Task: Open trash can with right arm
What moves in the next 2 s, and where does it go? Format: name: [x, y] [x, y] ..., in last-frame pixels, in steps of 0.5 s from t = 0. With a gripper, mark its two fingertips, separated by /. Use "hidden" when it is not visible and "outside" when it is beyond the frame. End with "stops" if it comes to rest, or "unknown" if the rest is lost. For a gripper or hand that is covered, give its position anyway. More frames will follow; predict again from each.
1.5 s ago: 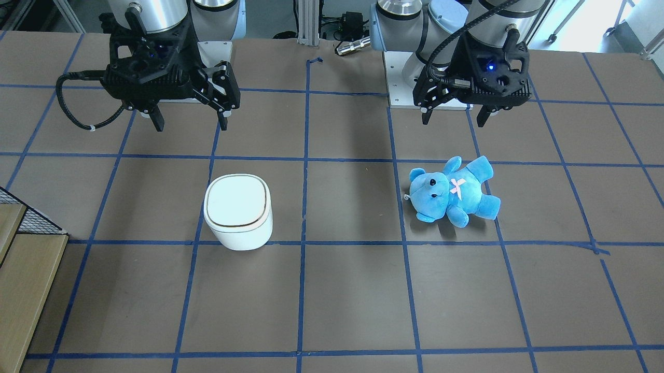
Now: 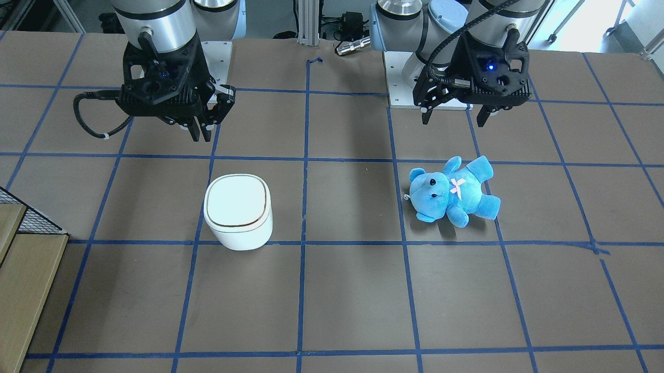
white trash can lid: [237, 199] [237, 199] [239, 197] [242, 193] [246, 189]
robot's right gripper: [209, 137]/[196, 137] [214, 162]/[214, 162] [224, 187]/[224, 187] [227, 190]/[227, 190] [222, 175]/[208, 175]

